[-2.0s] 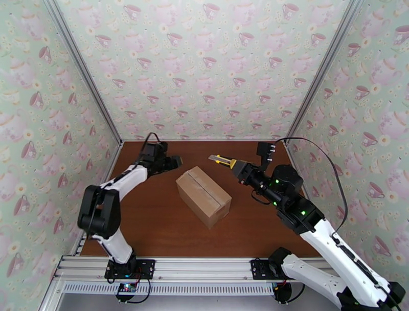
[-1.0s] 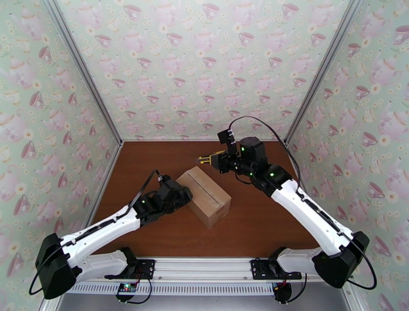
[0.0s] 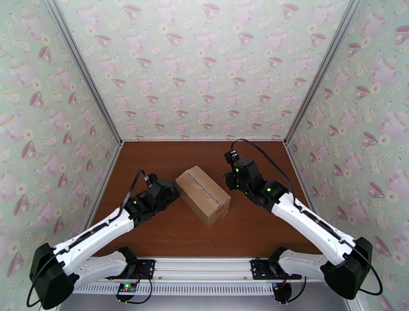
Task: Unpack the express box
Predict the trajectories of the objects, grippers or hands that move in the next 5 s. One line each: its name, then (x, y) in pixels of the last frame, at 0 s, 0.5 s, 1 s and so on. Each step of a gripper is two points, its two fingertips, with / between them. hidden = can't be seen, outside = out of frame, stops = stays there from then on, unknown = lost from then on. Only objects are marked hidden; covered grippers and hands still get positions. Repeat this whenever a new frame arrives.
yellow utility knife: (231, 177) (227, 182) (222, 187) (223, 181) (224, 175) (224, 170) (217, 170) (210, 171) (203, 173) (198, 174) (198, 173)
left gripper: (181, 193)/(177, 186) (185, 193)/(181, 185) (189, 193)/(185, 185) (188, 194)/(184, 186) stops
right gripper: (227, 180)/(228, 174) (223, 185)/(223, 180) (219, 191)/(219, 185) (220, 185)/(220, 179) (221, 179)/(221, 173) (220, 174)/(220, 168) (214, 174)/(214, 168) (209, 175)/(209, 169) (202, 177)/(203, 171) (196, 178)/(198, 173) (195, 177)/(198, 172)

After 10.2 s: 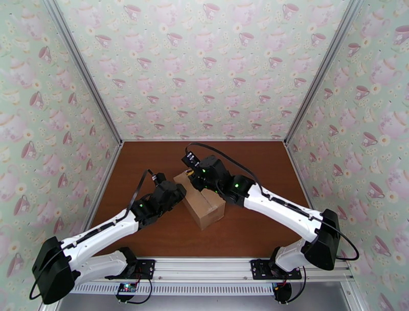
left gripper: (186, 193)/(182, 186) (186, 193)/(182, 186) (184, 195)/(180, 188) (180, 187)/(176, 180) (183, 178)/(180, 171) (187, 175)/(184, 168) (187, 175)/(185, 168) (186, 180)/(183, 172) (190, 183)/(187, 175) stops

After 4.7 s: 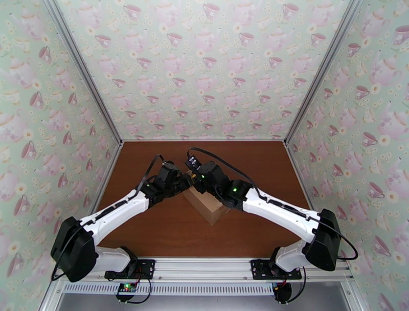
left gripper: (192, 184)/(190, 176) (193, 183)/(190, 176) (193, 183)/(190, 176) (193, 182)/(190, 174) (195, 176)/(192, 169) (196, 173)/(194, 166) (194, 182)/(191, 175) (192, 187)/(190, 179) (193, 179)/(191, 171) (193, 176)/(192, 168) (197, 175)/(196, 168)

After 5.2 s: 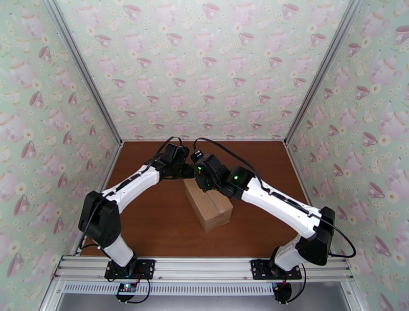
brown cardboard box: (208, 200) (209, 200) (210, 199) (210, 199) (211, 199) (210, 198) (210, 197) (209, 195) (208, 192) stops
yellow utility knife: (201, 177) (202, 177) (204, 179) (207, 182) (211, 186) (215, 189) (217, 191) (218, 192) (218, 193) (218, 194) (220, 197)
left gripper: (197, 175)/(197, 168) (199, 175)/(198, 168) (199, 175)/(199, 168) (200, 175)/(199, 168) (200, 175)/(199, 168) (200, 175)/(199, 167) (199, 174)/(199, 167) (198, 173)/(197, 165) (196, 172)/(195, 164) (194, 170)/(193, 162) (187, 169)/(187, 162)
right gripper: (198, 179)/(203, 175) (199, 179)/(203, 175) (201, 180)/(206, 177) (204, 184)/(209, 180) (208, 188)/(212, 184) (212, 191)/(216, 187) (214, 193)/(218, 189) (215, 194)/(219, 190) (215, 195)/(220, 191) (216, 197)/(220, 193) (218, 199)/(222, 195)

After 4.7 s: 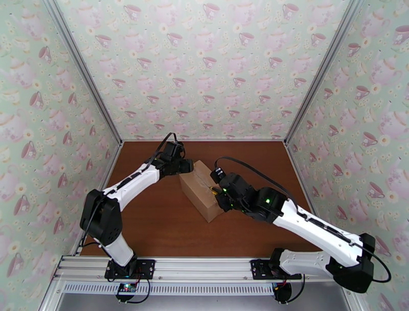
brown cardboard box: (205, 190) (207, 191) (209, 193) (208, 193) (208, 193) (208, 191) (208, 189) (205, 186) (203, 184) (198, 180) (197, 179)
yellow utility knife: (219, 195) (222, 198) (224, 198) (222, 198) (222, 198) (224, 198) (225, 197) (226, 197) (228, 197) (235, 196) (241, 189)
left gripper: (193, 170)/(192, 162) (183, 169)/(183, 161) (180, 168)/(180, 160) (199, 173)/(199, 166) (200, 175)/(201, 167) (199, 174)/(201, 166) (198, 172)/(199, 165) (196, 171)/(196, 163) (193, 170)/(193, 162) (188, 168)/(188, 160) (183, 166)/(183, 157)
right gripper: (216, 198)/(220, 194) (220, 200)/(224, 196) (222, 201)/(226, 197) (220, 200)/(224, 196) (220, 200)/(224, 196) (222, 200)/(226, 196) (223, 200)/(227, 196) (224, 200)/(228, 196) (226, 200)/(229, 196) (233, 199)/(237, 195) (239, 191)/(244, 188)

